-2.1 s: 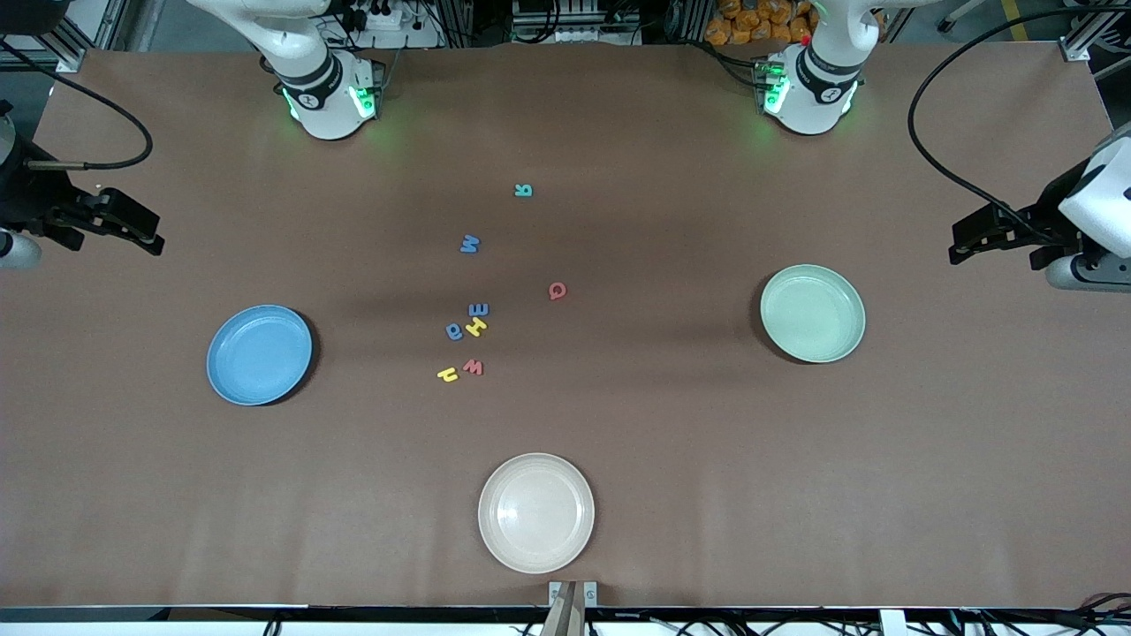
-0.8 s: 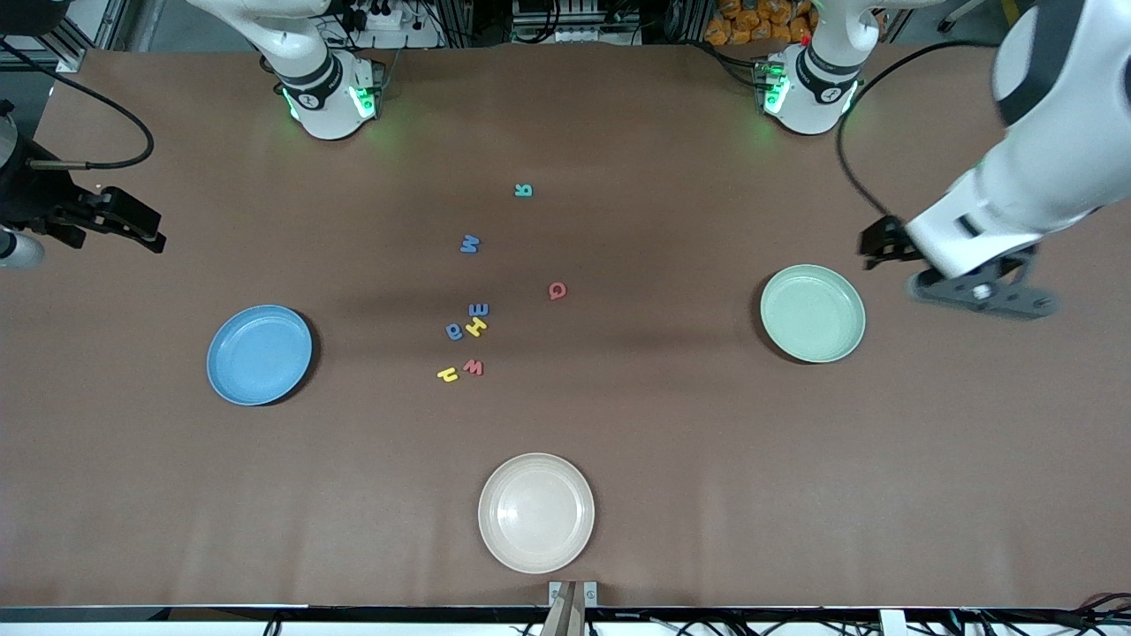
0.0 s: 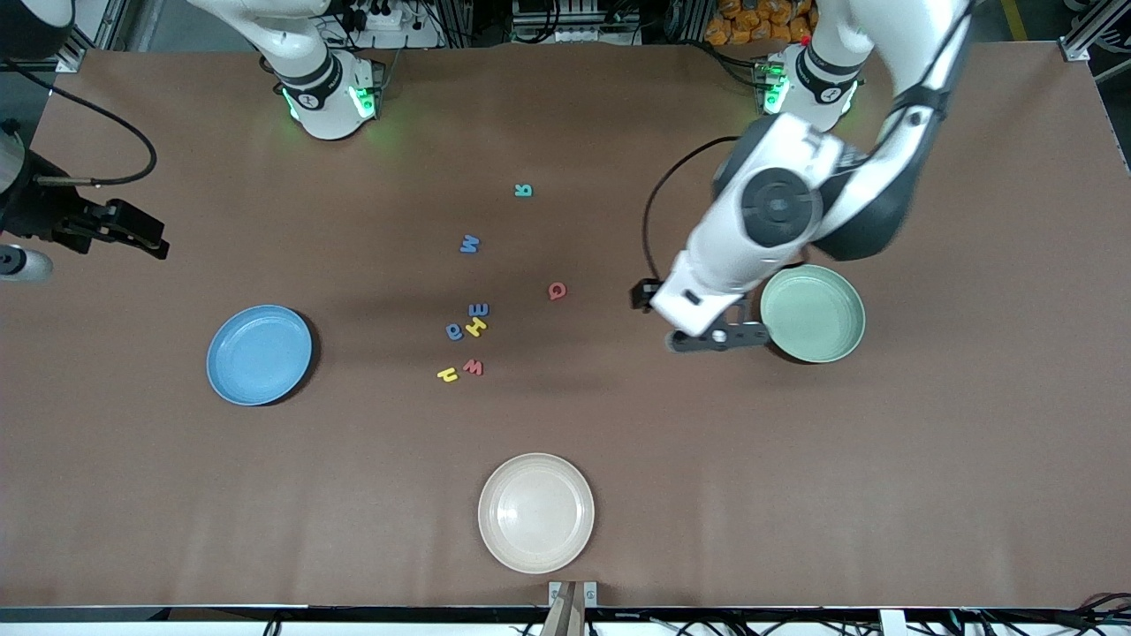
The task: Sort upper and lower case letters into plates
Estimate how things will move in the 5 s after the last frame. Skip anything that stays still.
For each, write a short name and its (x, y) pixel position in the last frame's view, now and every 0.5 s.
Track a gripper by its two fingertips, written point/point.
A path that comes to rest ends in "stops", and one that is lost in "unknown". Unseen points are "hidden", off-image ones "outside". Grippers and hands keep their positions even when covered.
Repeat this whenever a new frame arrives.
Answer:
robot's left gripper: (643, 309)/(700, 304) (574, 318)/(622, 306) (544, 305)/(587, 289) (540, 303)/(580, 287) (540, 303)/(580, 286) (540, 304)/(579, 286) (534, 305)/(574, 289) (535, 301)/(574, 285) (540, 299)/(576, 284) (542, 297)/(569, 285) (545, 295)/(561, 289)
robot's right gripper: (95, 248)/(165, 253) (100, 271)/(164, 279) (119, 308)/(176, 318) (132, 322)/(186, 332) stops

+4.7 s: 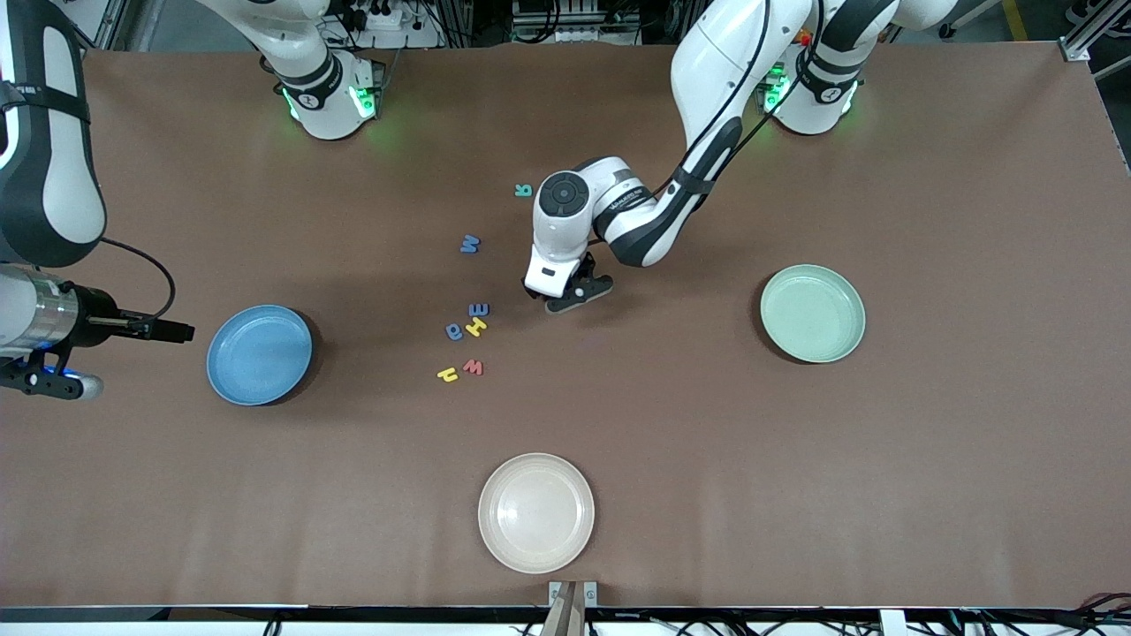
robot's left gripper: (543, 296)/(566, 286) (546, 296)/(561, 289) (574, 311)/(590, 304) (655, 323)/(674, 320) (741, 307)/(760, 310) (801, 295)/(818, 301) (788, 290)/(821, 303) (740, 288)/(786, 296) stops
robot's right gripper: (138, 322)/(192, 333) (142, 323)/(195, 333) (172, 326)/(226, 338) (261, 335)/(314, 349) (352, 324)/(407, 331) (432, 332)/(481, 333) (455, 308)/(500, 307) (459, 299)/(503, 295) (453, 302)/(496, 298) (453, 305)/(496, 302) (452, 313)/(495, 310)

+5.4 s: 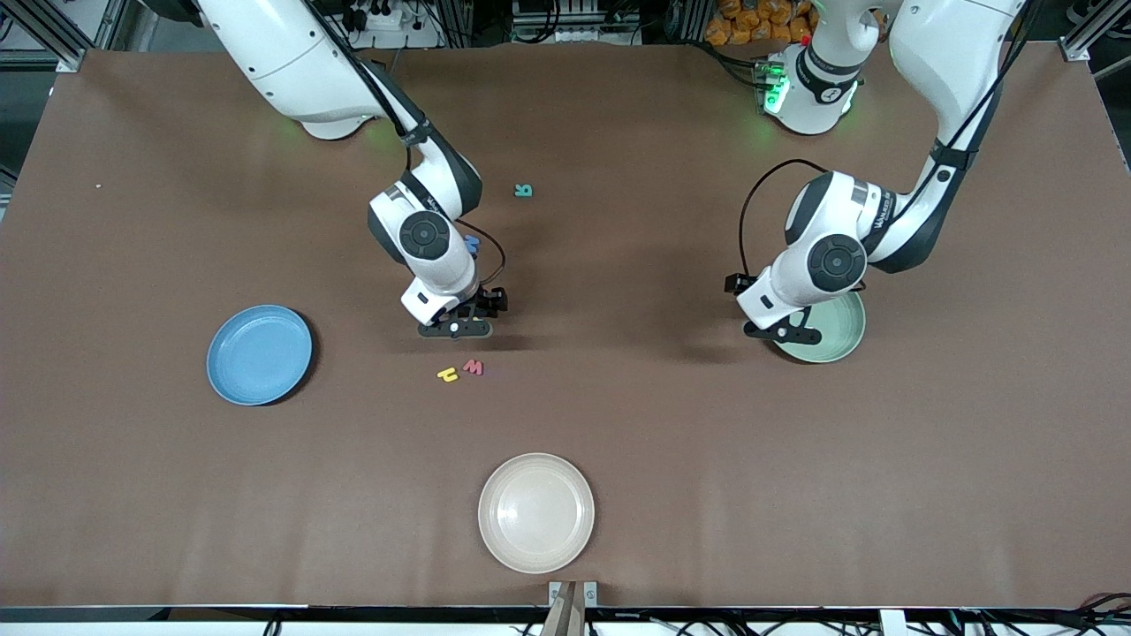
robot's left gripper: (736, 292)/(783, 297) (736, 292)/(783, 297) (722, 296)/(769, 302) (630, 292)/(678, 296) (540, 252)/(587, 247) (514, 233)/(556, 221) (493, 215)/(535, 206) (510, 218)/(552, 219) (508, 209)/(550, 208) (505, 196)/(546, 194) (501, 195)/(542, 192)
robot's right gripper: (456, 313)/(495, 312) (468, 311)/(487, 311) (444, 316)/(464, 317) (340, 352)/(360, 358) (222, 358)/(239, 366) (222, 350)/(257, 366) (227, 350)/(268, 367) (232, 348)/(271, 366) (240, 347)/(280, 366) (243, 343)/(286, 360) (249, 344)/(295, 360)

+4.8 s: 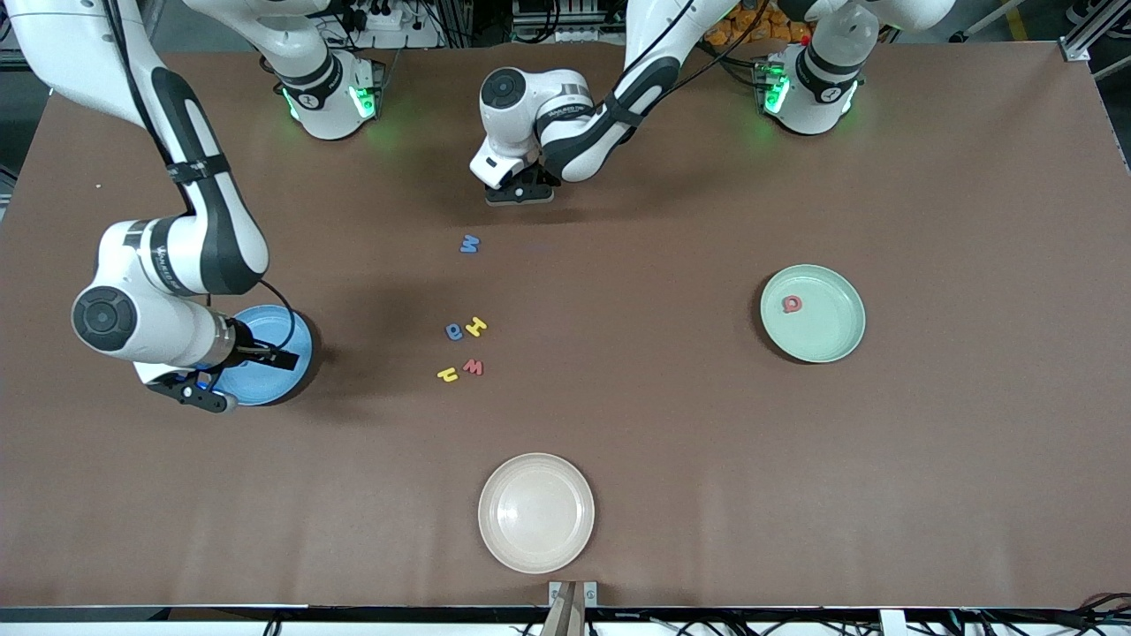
robot's left gripper: (503, 193)/(543, 190) (503, 197)/(543, 193) (505, 198)/(545, 195) (507, 199)/(537, 196) (507, 199)/(536, 195) (506, 198)/(535, 194) (507, 196)/(533, 193) (508, 194)/(531, 191) (510, 193)/(527, 191) (515, 197)/(531, 194) (548, 220)/(566, 218)
robot's right gripper: (247, 344)/(292, 359) (249, 345)/(294, 360) (249, 344)/(294, 360) (249, 345)/(294, 360) (249, 345)/(294, 360) (249, 345)/(295, 361) (251, 345)/(297, 361) (253, 346)/(299, 361) (259, 348)/(304, 364) (260, 350)/(305, 366) (287, 358)/(330, 376)

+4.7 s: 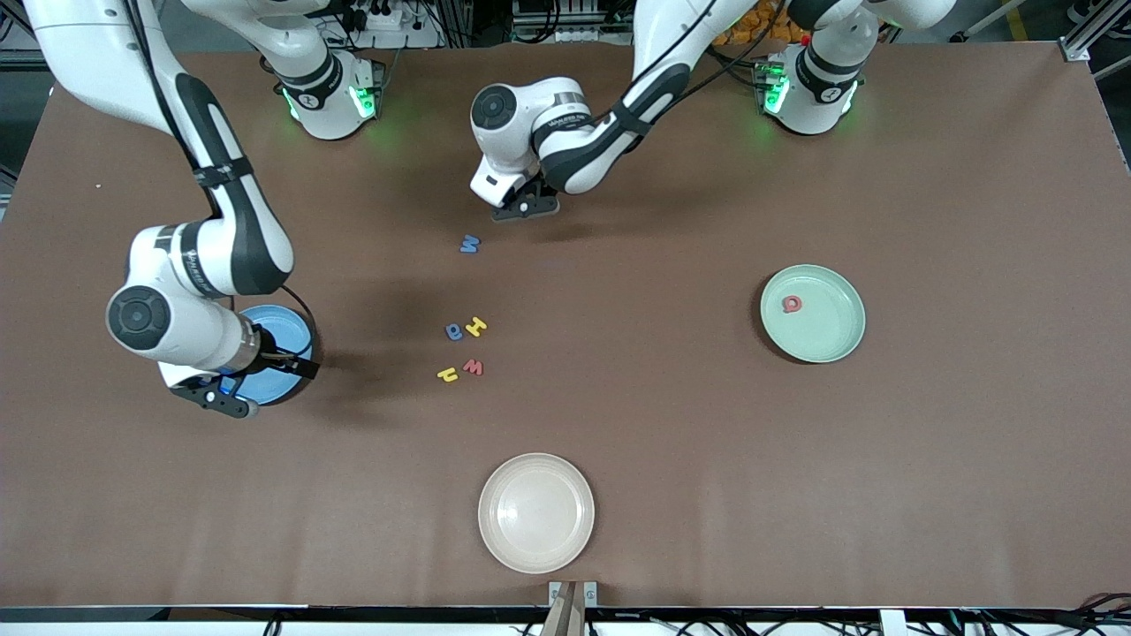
robot's left gripper: (523, 204)/(540, 201) (588, 237)/(607, 238) (680, 278)/(701, 280) (753, 303)/(773, 307) (786, 306)/(805, 311) (814, 295)/(833, 301) (814, 295)/(833, 301) (785, 290)/(831, 302) (720, 278)/(768, 278) (691, 279)/(739, 274) (680, 283)/(728, 276)
robot's right gripper: (267, 353)/(312, 369) (304, 363)/(345, 386) (349, 374)/(384, 404) (393, 370)/(426, 402) (433, 358)/(462, 393) (442, 362)/(464, 400) (442, 362)/(460, 402) (445, 361)/(460, 402) (444, 354)/(459, 395) stops

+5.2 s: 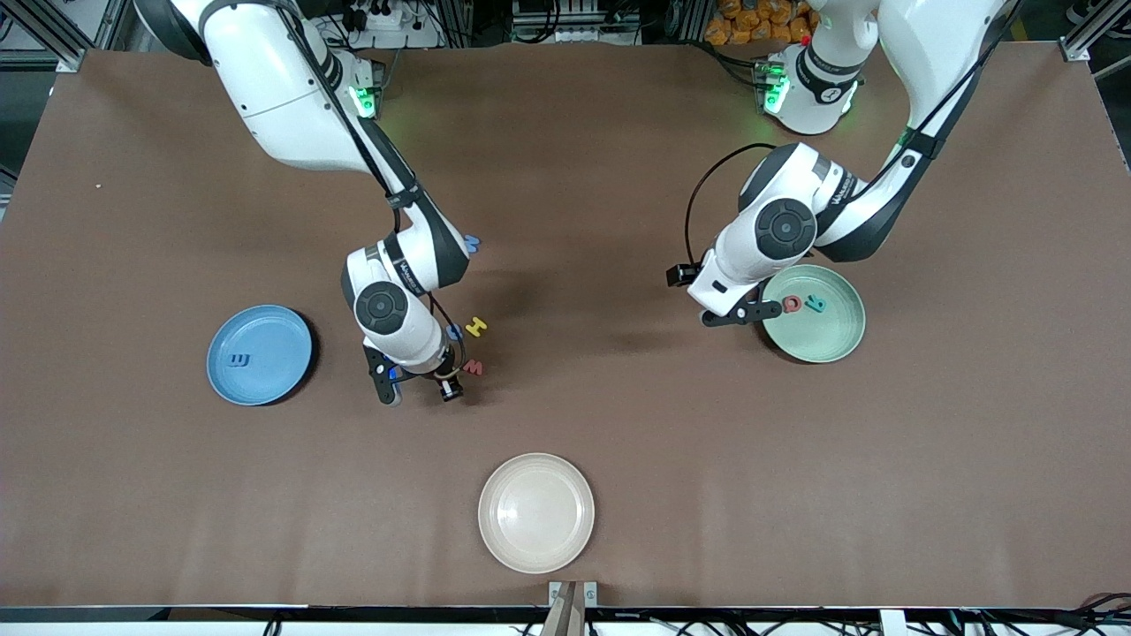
robot's left gripper: (678, 283)/(726, 276) (678, 283)/(725, 276) (678, 283)/(725, 276) (673, 283)/(721, 276) (629, 275)/(677, 268) (579, 271)/(626, 260) (524, 262)/(573, 252) (478, 262)/(527, 257) (455, 263)/(503, 265) (453, 243)/(496, 258) (462, 246)/(501, 262)
robot's right gripper: (448, 364)/(458, 389) (448, 373)/(453, 384) (410, 367)/(416, 378) (379, 357)/(386, 368) (333, 344)/(342, 354) (273, 334)/(282, 344) (239, 330)/(262, 353) (236, 323)/(269, 359) stops

